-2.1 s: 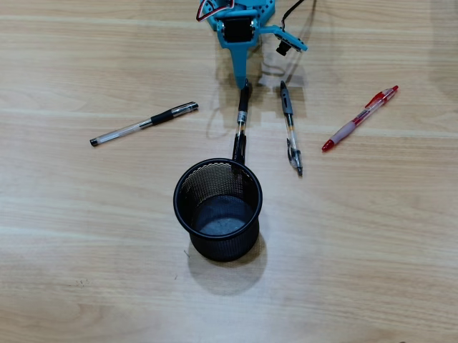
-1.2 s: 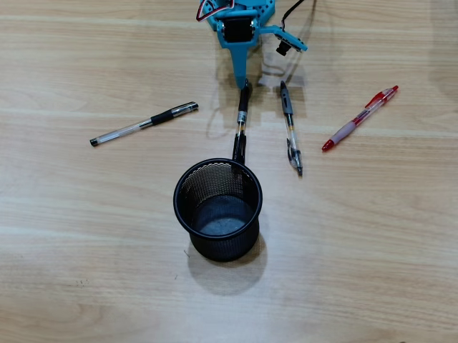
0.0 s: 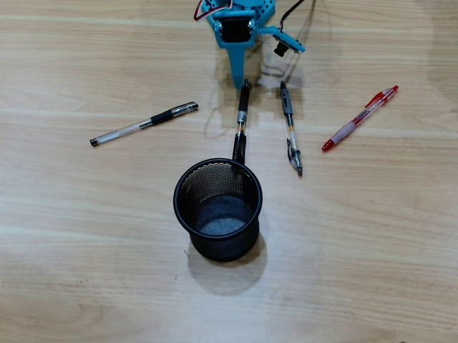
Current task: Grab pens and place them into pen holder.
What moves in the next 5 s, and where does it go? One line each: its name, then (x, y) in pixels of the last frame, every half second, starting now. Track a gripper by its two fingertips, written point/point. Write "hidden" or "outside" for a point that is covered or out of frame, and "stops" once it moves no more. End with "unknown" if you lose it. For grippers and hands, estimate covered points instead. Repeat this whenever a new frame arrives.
black retractable pen: (242, 125) (242, 125) (242, 125) (242, 125) (242, 125) (242, 125) (242, 125) (242, 125) (244, 120) (249, 112) (250, 113)
blue robot gripper: (238, 89)/(239, 86) (237, 81)/(237, 79) (231, 53)/(233, 51) outside outside (237, 88)/(265, 89) (221, 111)/(259, 114) (214, 126)/(252, 127) (227, 133)/(251, 130) (238, 125)/(253, 125) (229, 115)/(257, 116)

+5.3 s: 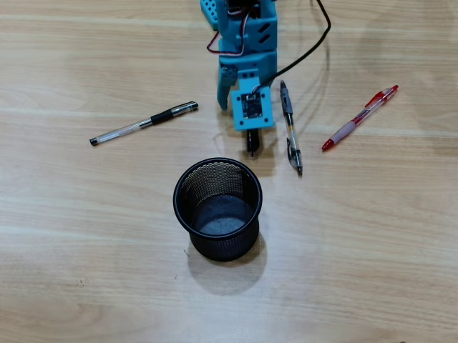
black retractable pen: (250, 113) (250, 113) (258, 111) (266, 111) (272, 77) (244, 121) (219, 184) (205, 184) (205, 207) stops
blue robot gripper: (224, 109)/(260, 110) (232, 94)/(266, 96) (247, 104)/(265, 101) (255, 108)/(270, 104) (258, 83)/(276, 77) (233, 129)/(253, 127) (209, 179)/(233, 186) (195, 185)/(218, 190) (231, 174)/(239, 176) (273, 118)/(280, 119) (306, 75)/(313, 76)

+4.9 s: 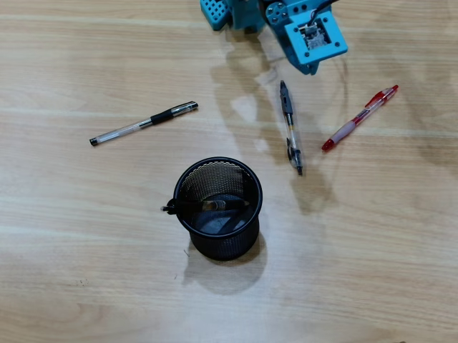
grey grip pen: (291, 128) (291, 128) (291, 128) (291, 128) (291, 128) (294, 127) (303, 126) (306, 124) (298, 117) (270, 118) (238, 121)
blue robot gripper: (306, 74)/(313, 74) (281, 93)/(318, 82) (267, 107)/(310, 101) (264, 120)/(307, 114) (269, 128)/(309, 120) (281, 131)/(312, 120) (297, 130)/(312, 121) (301, 125)/(311, 121) (290, 120)/(304, 118) (261, 124)/(278, 122) (227, 130)/(248, 129)

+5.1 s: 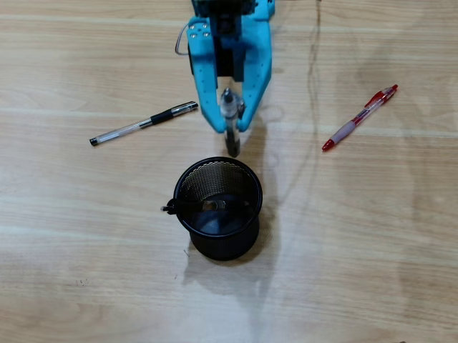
black retractable pen: (205, 207) (205, 207) (200, 191) (206, 209) stops
grey grip pen: (231, 122) (227, 162) (209, 203) (215, 217) stops
blue robot gripper: (220, 131)/(242, 130) (213, 167)/(237, 166) (201, 188)/(235, 186) (278, 154)/(286, 155) (346, 106)/(351, 104) (348, 89)/(359, 90) (349, 72)/(368, 75) (351, 63)/(374, 68) (350, 84)/(376, 92) (349, 106)/(377, 115) (353, 114)/(376, 124)

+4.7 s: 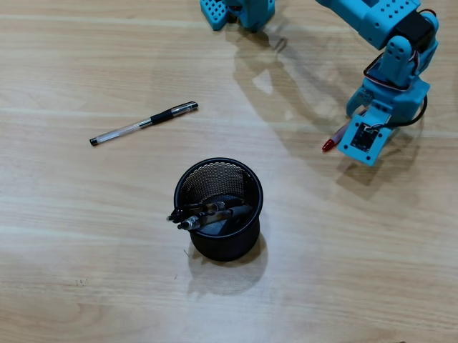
red pen: (360, 118) hidden hidden hidden (308, 91) (276, 105) (253, 143) (237, 185) (235, 218) stops
blue robot gripper: (349, 114)/(377, 125) (355, 114)/(375, 123) (361, 114)/(373, 121) (342, 105)/(353, 110) (307, 89)/(320, 93) (266, 110)/(285, 109) (243, 148)/(262, 147) (227, 181)/(246, 180) (223, 174)/(244, 173) (194, 96)/(200, 98) (176, 85)/(181, 88)

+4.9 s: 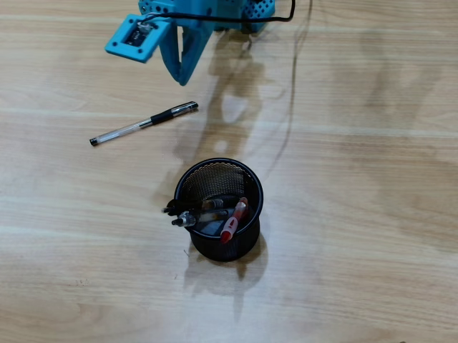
clear capped pen with black grip: (144, 124) (144, 124) (144, 124) (144, 124) (144, 124) (148, 112) (156, 92) (163, 73) (180, 90) (199, 117) (217, 145)
blue robot gripper: (180, 82)/(184, 85) (164, 95)/(168, 99) (148, 86)/(167, 105) (144, 106)/(159, 130) (144, 116)/(157, 138) (150, 106)/(162, 123) (159, 88)/(170, 100) (168, 71)/(178, 77) (181, 93)/(193, 97) (195, 125)/(210, 127) (210, 157)/(226, 158)

